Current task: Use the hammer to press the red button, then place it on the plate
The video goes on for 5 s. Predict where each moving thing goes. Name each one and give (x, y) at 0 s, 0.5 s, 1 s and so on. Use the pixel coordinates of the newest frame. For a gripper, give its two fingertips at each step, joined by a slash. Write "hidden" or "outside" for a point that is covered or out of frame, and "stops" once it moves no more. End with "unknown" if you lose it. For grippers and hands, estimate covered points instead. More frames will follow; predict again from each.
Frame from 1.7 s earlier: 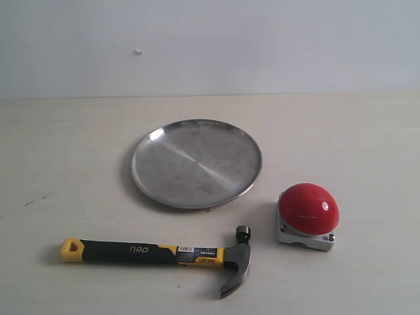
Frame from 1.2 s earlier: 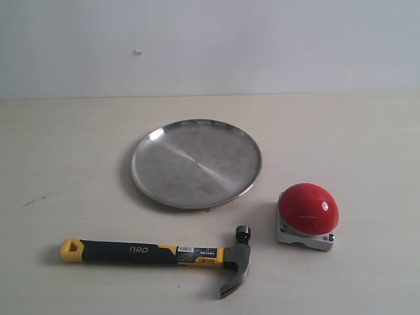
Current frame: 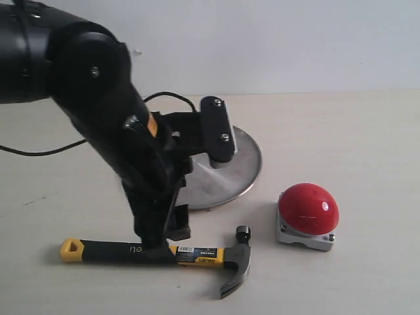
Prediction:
black and yellow claw hammer: (163, 255) (163, 255) (163, 255) (162, 253) (161, 251) (176, 227) (213, 166) (256, 85) (227, 67) (171, 76) (140, 88)
robot's left gripper: (180, 190)/(182, 240) (204, 226)/(209, 269) (200, 235)/(203, 277) (210, 241)/(215, 283) (213, 250)/(215, 269) (209, 246)/(211, 266) (233, 163)/(238, 185) (263, 45)/(283, 61) (231, 51)/(254, 63) (150, 14)/(177, 25) (80, 16)/(106, 28)

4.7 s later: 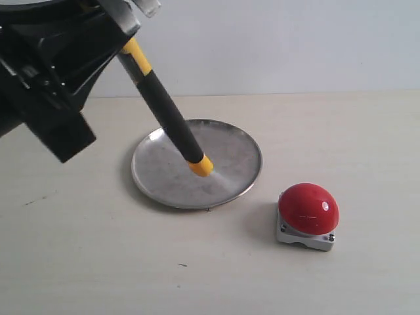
black and yellow claw hammer: (148, 80) (134, 93) (119, 106) (138, 116) (135, 119) (134, 121) (135, 120) (136, 120) stops
robot's left gripper: outside/(133, 12) (68, 33)/(93, 45) (64, 48)/(88, 58) (129, 77)/(150, 88) (119, 72)/(135, 78) (128, 79)/(142, 86) (128, 79)/(142, 87) (130, 81)/(143, 89) (123, 70)/(137, 73) stops
robot's right gripper: outside outside outside outside outside (335, 113)/(335, 113) (303, 125)/(303, 125) (416, 201)/(416, 200) (232, 167)/(233, 167) (153, 203)/(217, 163) (127, 191)/(190, 153)

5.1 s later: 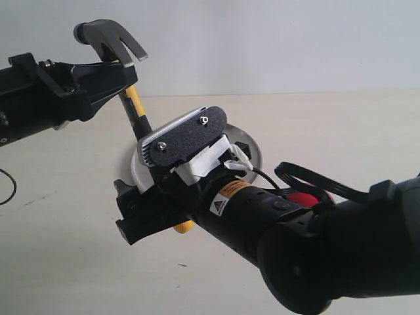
black and yellow claw hammer: (138, 118) (138, 119) (138, 119) (140, 121) (142, 124) (143, 126) (144, 126) (157, 131) (180, 140) (253, 92) (318, 68)
robot's left gripper: (123, 68)/(136, 70) (123, 69)/(136, 70) (124, 70)/(137, 72) (125, 71)/(138, 74) (126, 72)/(139, 73) (130, 74)/(142, 76) (131, 75)/(143, 77) (129, 69)/(146, 74) (115, 54)/(148, 67) (119, 46)/(139, 57) (42, 35)/(43, 35)
robot's right gripper: (120, 187)/(184, 150) (119, 187)/(181, 151) (111, 170)/(166, 141) (119, 170)/(160, 148) (124, 169)/(156, 149) (125, 168)/(154, 150) (132, 164)/(150, 153) (137, 164)/(154, 154) (161, 139)/(180, 133) (236, 91)/(257, 85) (349, 48)/(375, 40)

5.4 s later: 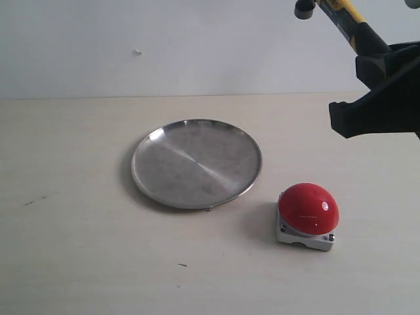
black and yellow claw hammer: (369, 49) (376, 48) (375, 49) (345, 58) (297, 94) (280, 158) (262, 222) (341, 160) (409, 142) (389, 214) (389, 167)
robot's right gripper: (360, 65)/(385, 57) (355, 66)/(380, 57) (366, 65)/(393, 56) (345, 68)/(370, 57) (287, 112)/(307, 94) (280, 151)/(299, 137) (254, 237)/(269, 223) (317, 191)/(334, 186) outside (381, 235)/(399, 234) (381, 200)/(401, 197)

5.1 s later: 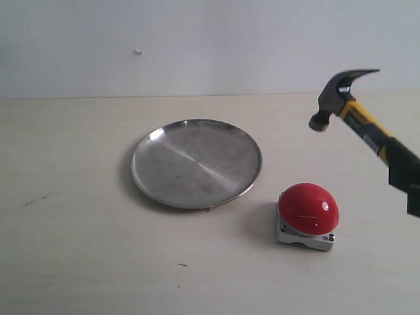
black and yellow claw hammer: (391, 151) (372, 118) (353, 85) (320, 103) (284, 127) (247, 128) (210, 129) (189, 133) (190, 141) (192, 140) (191, 147)
robot's right gripper: (388, 173)/(408, 170) (378, 221)/(398, 219) (339, 124)/(357, 126) (314, 92)/(331, 99) (261, 115)/(275, 120) (211, 109)/(224, 113) (197, 104)/(210, 109) (179, 120)/(191, 125) (183, 128)/(194, 134) (184, 133)/(194, 139) (183, 137)/(193, 143)

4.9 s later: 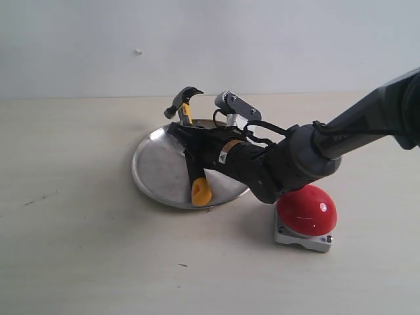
black and yellow claw hammer: (191, 146) (193, 150) (194, 150) (194, 154) (189, 167) stops
robot's right gripper: (182, 135)/(193, 141) (185, 141)/(196, 145) (186, 141)/(197, 145) (186, 145)/(198, 148) (183, 144)/(201, 149) (192, 126)/(197, 126) (233, 129)/(234, 129) (279, 145)/(279, 145) (284, 132)/(284, 132) outside outside

